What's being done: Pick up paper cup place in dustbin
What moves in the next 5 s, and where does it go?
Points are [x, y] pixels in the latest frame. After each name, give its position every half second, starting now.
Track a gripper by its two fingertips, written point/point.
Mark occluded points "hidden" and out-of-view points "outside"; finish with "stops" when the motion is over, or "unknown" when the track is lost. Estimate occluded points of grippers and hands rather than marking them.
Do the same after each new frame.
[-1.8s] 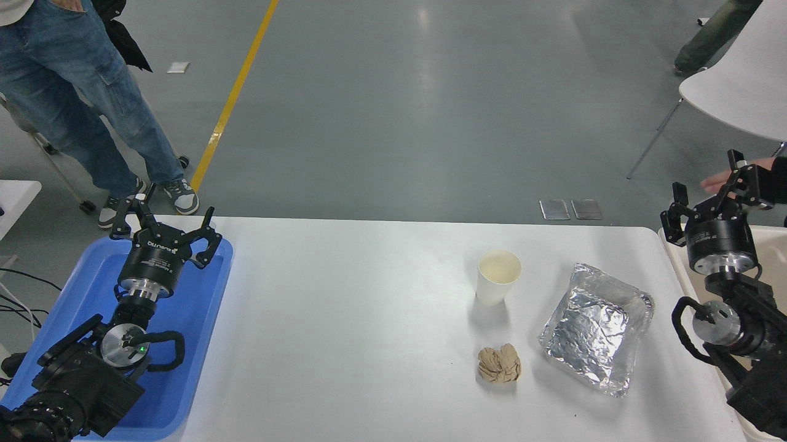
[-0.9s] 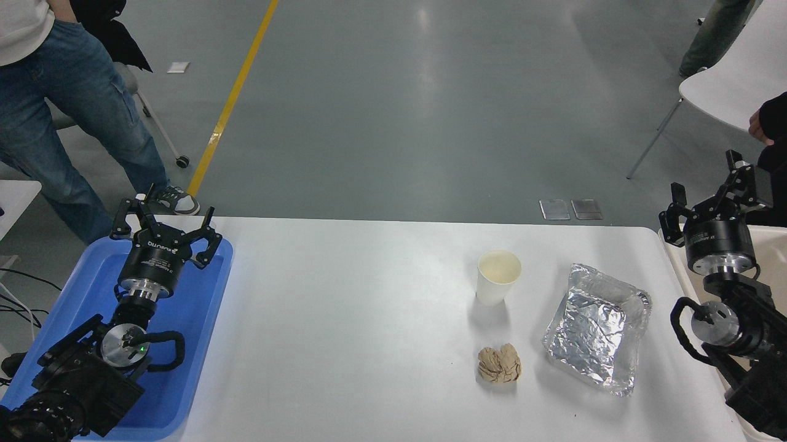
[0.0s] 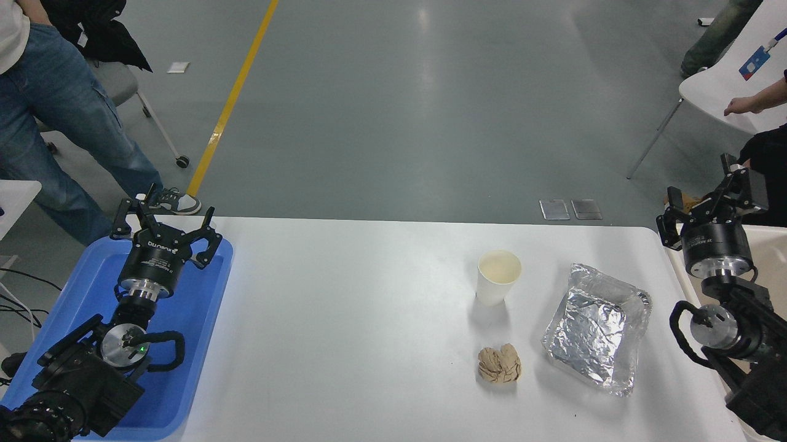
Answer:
robot's right gripper: [722, 157]/[672, 188] [716, 140]/[669, 174] [650, 114]/[634, 158] [585, 150]/[618, 181] [555, 188]/[604, 205] [523, 221]/[578, 230] [516, 230]/[570, 238] [506, 243]/[553, 247] [503, 263]/[543, 265] [517, 279]/[517, 279] [510, 269]/[510, 269]

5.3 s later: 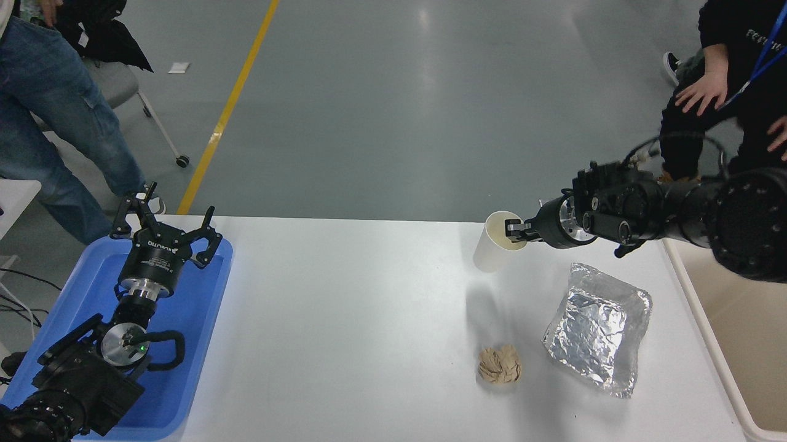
white paper cup: [498, 242] [549, 156] [572, 132] [599, 133] [667, 145] [755, 184] [781, 260] [780, 327] hidden hidden hidden
robot's right gripper: [519, 238]/[519, 238] [573, 150]/[573, 150] [601, 124]/[601, 124] [604, 127]/[604, 127] [690, 139]/[690, 139] outside outside outside [772, 290]/outside [688, 180]/[745, 197] [625, 167]/[684, 179]

